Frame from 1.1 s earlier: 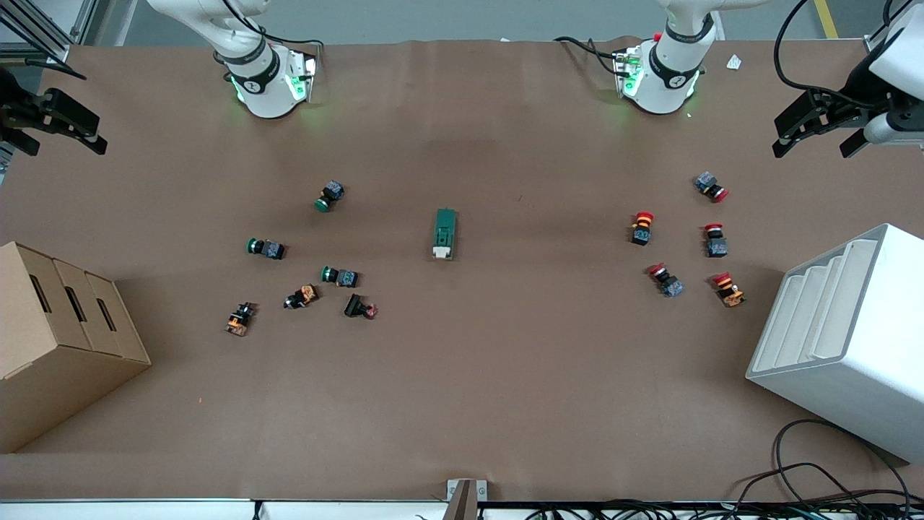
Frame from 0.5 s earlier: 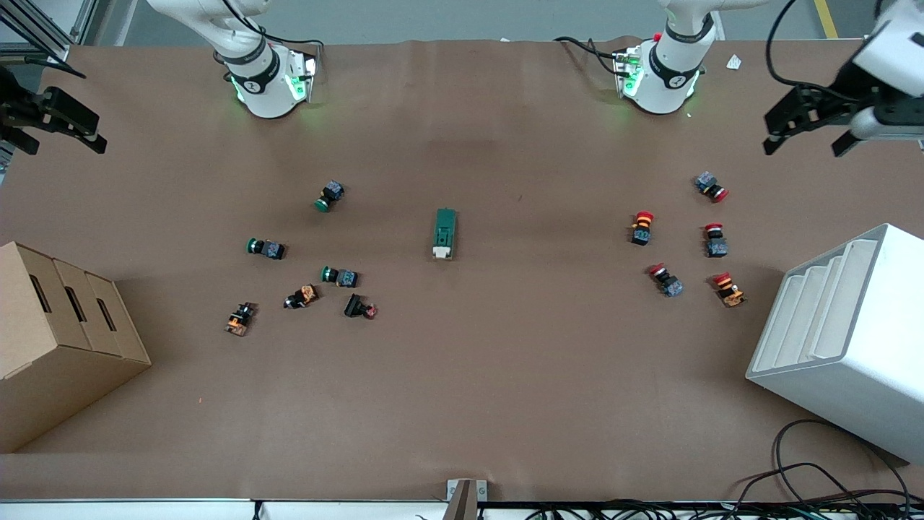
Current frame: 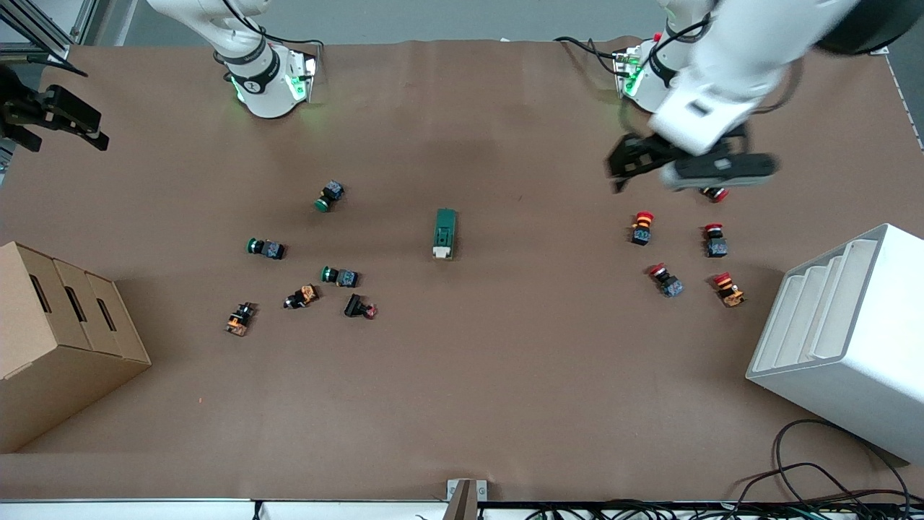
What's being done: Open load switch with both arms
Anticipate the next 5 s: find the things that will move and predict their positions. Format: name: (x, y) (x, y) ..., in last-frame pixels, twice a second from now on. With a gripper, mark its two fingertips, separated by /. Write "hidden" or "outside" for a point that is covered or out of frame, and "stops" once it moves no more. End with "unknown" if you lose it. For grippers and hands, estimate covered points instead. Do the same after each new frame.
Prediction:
robot's left gripper: (610, 191)/(665, 189) (483, 213)/(530, 203) (433, 223)/(472, 213) (414, 211)/(451, 209) (428, 212)/(464, 213) stops
robot's right gripper: (41, 146)/(105, 145) (38, 143)/(101, 142) (36, 151)/(98, 151) (73, 172)/(130, 177) (202, 183)/(245, 210) (312, 205)/(339, 243) (380, 225)/(399, 263) (415, 230)/(429, 265) (422, 222)/(435, 257) (428, 202)/(441, 237) (431, 183)/(446, 218)

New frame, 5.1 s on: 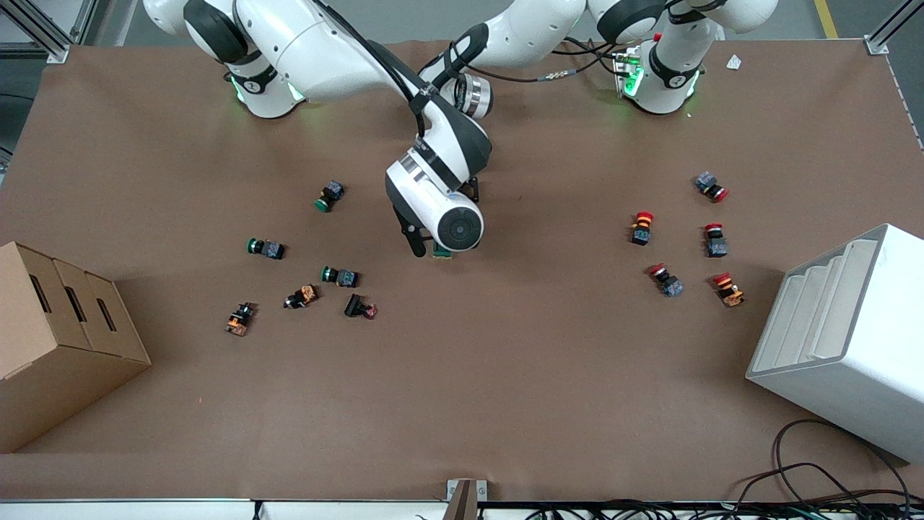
robot's left gripper: (429, 218)/(464, 220) (429, 218)/(464, 220) (429, 218)/(464, 220) (429, 218)/(464, 220) (429, 218)/(464, 220) (412, 210)/(448, 206) (419, 212)/(459, 195) (520, 242)/(569, 220) (666, 276)/(719, 254) (765, 227)/(824, 214) (795, 163)/(858, 159)
robot's right gripper: (432, 181)/(447, 216) (429, 182)/(443, 217) (426, 182)/(440, 215) (411, 198)/(428, 232) (303, 252)/(339, 280) (201, 282)/(248, 296) (128, 262)/(181, 268) (91, 235)/(147, 238) (73, 184)/(133, 189) (64, 169)/(124, 174) (59, 171)/(120, 175)

